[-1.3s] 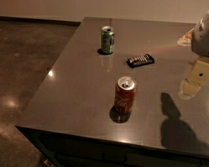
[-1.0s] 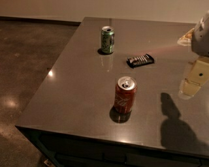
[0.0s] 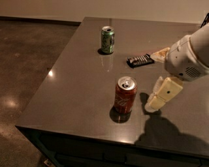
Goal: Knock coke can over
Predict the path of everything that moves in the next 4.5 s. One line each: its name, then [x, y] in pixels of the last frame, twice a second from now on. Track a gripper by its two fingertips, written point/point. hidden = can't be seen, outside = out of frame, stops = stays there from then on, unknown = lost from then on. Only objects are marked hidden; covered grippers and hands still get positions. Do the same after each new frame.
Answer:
red coke can: [125, 95] [125, 95] [125, 95] [124, 97] [121, 98] [129, 90] [137, 85] [143, 82] [144, 82] [138, 86]
robot gripper: [149, 110]/[152, 57] [137, 114]/[140, 65] [127, 115]/[129, 71] [117, 109]/[120, 78] [113, 102]/[116, 83] [120, 93]/[121, 76] [126, 88]/[127, 72] [132, 87]/[133, 70] [135, 89]/[135, 71] [134, 98]/[135, 70]

